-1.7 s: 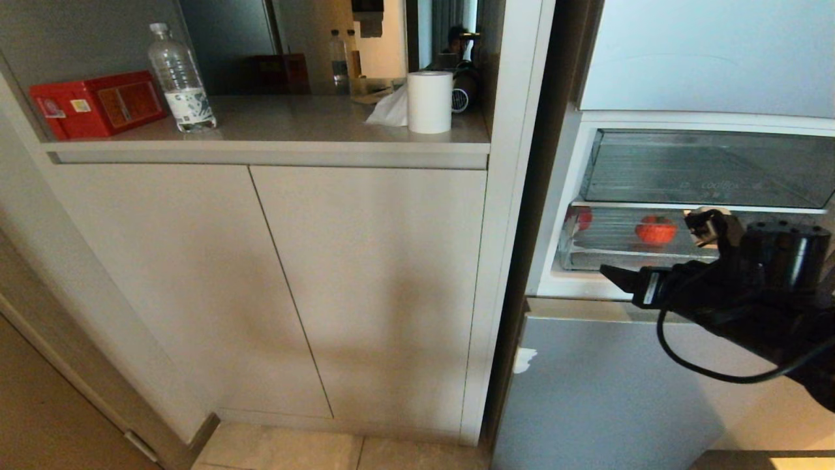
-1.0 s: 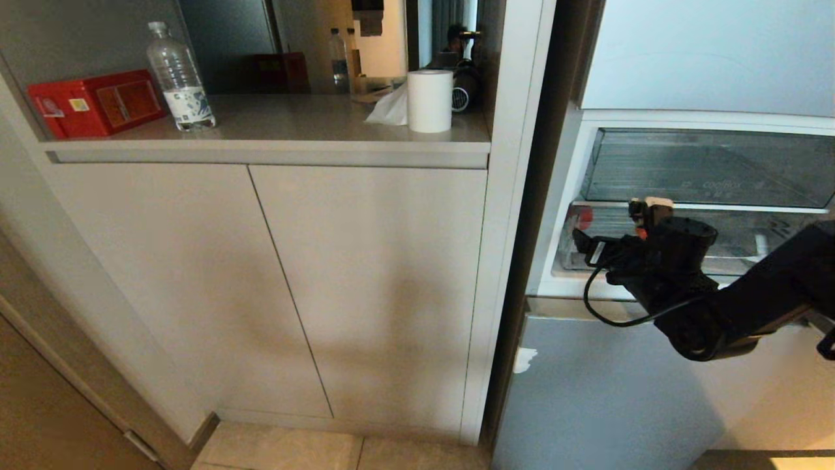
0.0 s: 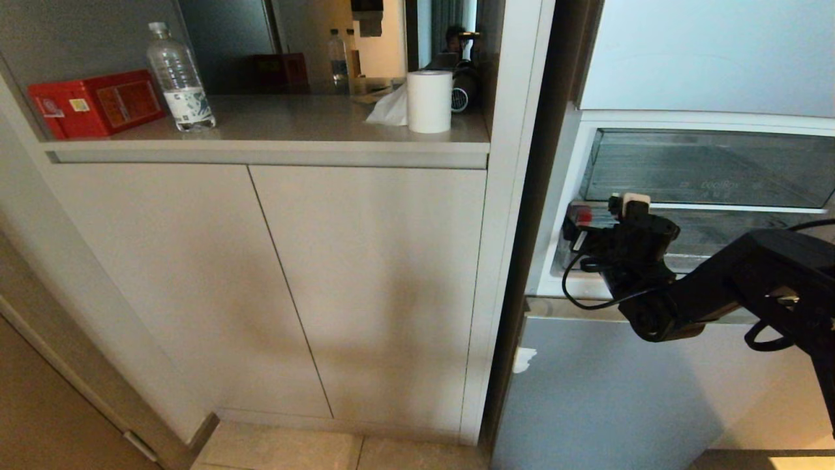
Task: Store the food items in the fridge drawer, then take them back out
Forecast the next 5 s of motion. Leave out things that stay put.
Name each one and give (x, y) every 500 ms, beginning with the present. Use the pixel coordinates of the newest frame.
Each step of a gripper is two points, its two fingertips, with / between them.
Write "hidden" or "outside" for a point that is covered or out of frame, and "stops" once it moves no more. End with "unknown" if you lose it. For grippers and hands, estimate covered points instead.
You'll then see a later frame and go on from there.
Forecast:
clear plastic fridge drawer: (694, 242) (694, 242) (695, 242) (699, 245) (705, 255) (715, 271) (718, 274) (718, 274) (718, 275) (721, 280) (729, 293)
red apple: (579, 218) (579, 218) (580, 218) (583, 223) (591, 236) (605, 256) (607, 260) (607, 260) (607, 261) (613, 267) (621, 283)
orange-red bell pepper: hidden (655, 231) (656, 231) (663, 237) (681, 252) (707, 277) (710, 282) (710, 282) (711, 283) (717, 289) (736, 309)
robot's right gripper: (560, 216)/(608, 223) (560, 220)/(587, 224) (565, 222)/(566, 222) (569, 227)/(570, 228) (590, 252)/(591, 253) (610, 282)/(620, 282) (628, 302)/(674, 304) (676, 229)/(745, 237) (661, 235)/(734, 239) (636, 269)/(702, 272) (648, 266)/(717, 272)

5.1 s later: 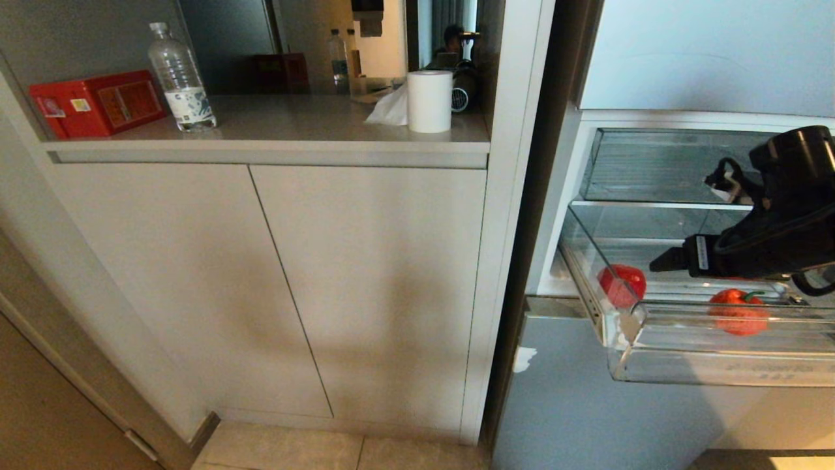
clear plastic fridge drawer: (731, 295) (731, 295) (731, 295) (731, 295) (731, 295) (731, 295) (731, 295) (731, 295) (730, 295) (717, 292) (587, 267)
red apple: (622, 285) (622, 285) (622, 285) (624, 286) (630, 275) (692, 251) (788, 265) hidden hidden hidden hidden
orange-red bell pepper: (738, 312) (738, 312) (738, 312) (738, 312) (738, 312) (738, 312) (738, 312) (738, 312) (738, 312) (724, 308) (603, 274)
robot's right gripper: (646, 262)/(715, 268) (616, 264)/(676, 270) (601, 282)/(657, 288) (600, 285)/(640, 290) (606, 276)/(640, 281) (656, 243)/(696, 249) (800, 302)/outside outside outside outside outside

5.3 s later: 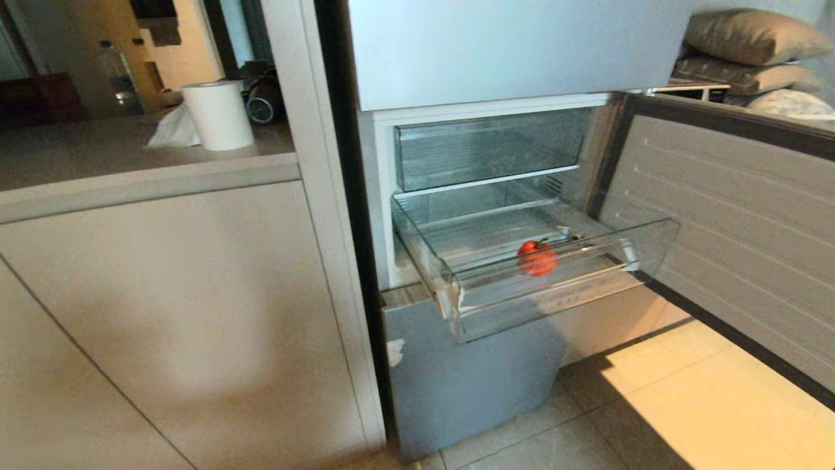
clear plastic fridge drawer: (521, 257) (429, 260) (374, 261) stops
orange-red bell pepper: (536, 259) (456, 254) (407, 252) stops

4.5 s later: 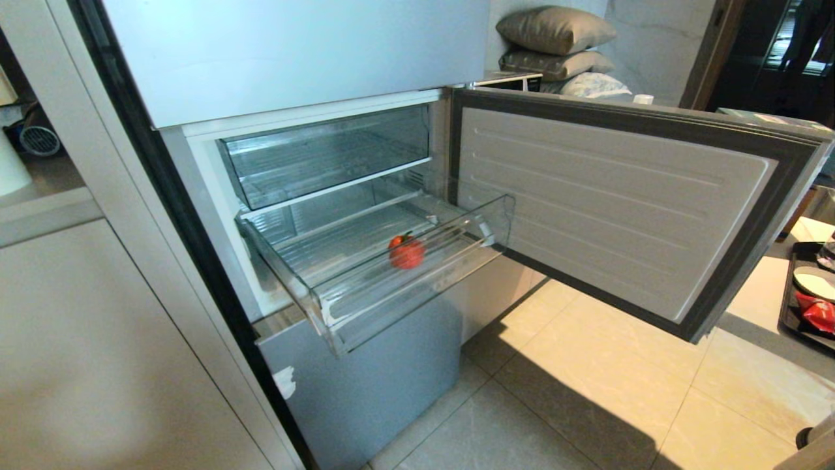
clear plastic fridge drawer: (374, 261) (374, 261) (374, 261) (374, 261) (374, 261) (378, 261) (430, 264) (483, 266) (519, 284) (527, 315) (528, 338)
orange-red bell pepper: (407, 252) (407, 252) (407, 252) (407, 252) (407, 252) (410, 252) (456, 258) (502, 263) (535, 280) (544, 307) (543, 327)

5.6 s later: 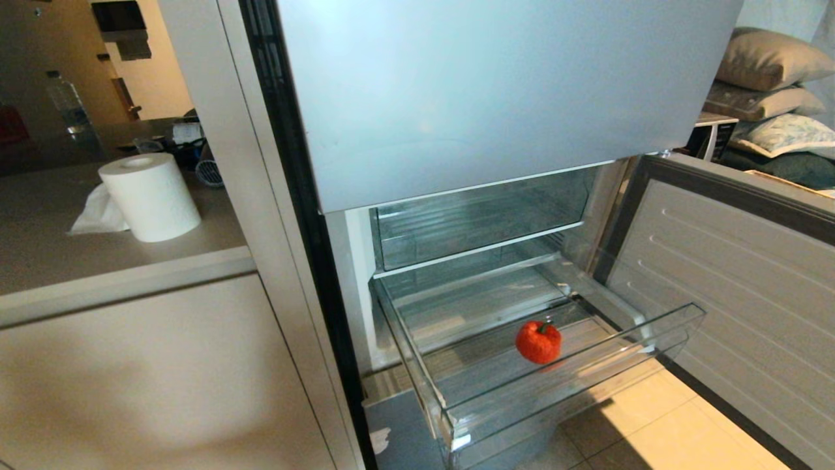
orange-red bell pepper: (539, 342) (539, 342) (539, 342) (539, 342) (539, 342) (539, 342) (539, 342) (540, 342) (550, 312) (600, 300) hidden
robot's right gripper: outside outside (781, 323)/(792, 321) (597, 300)/(633, 295) (537, 309)/(580, 301) (517, 326)/(560, 317) (509, 335)/(554, 324) (516, 336)/(545, 329) (521, 303)/(552, 297) (563, 285)/(598, 276) (715, 348)/(761, 332)

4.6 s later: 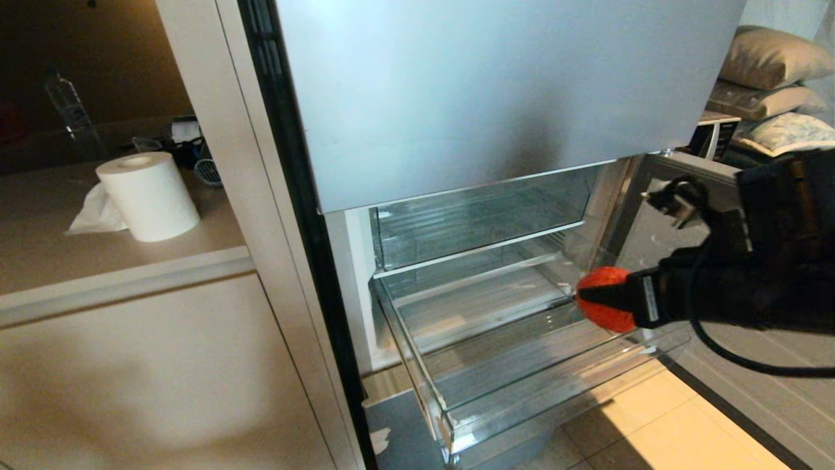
clear plastic fridge drawer: (524, 354) (524, 354) (524, 354) (516, 353) (492, 352) (467, 351) (431, 353) (394, 356) (361, 358) stops
robot's right gripper: (581, 286)/(618, 276) (756, 375)/(806, 357) outside outside outside outside outside outside outside outside outside

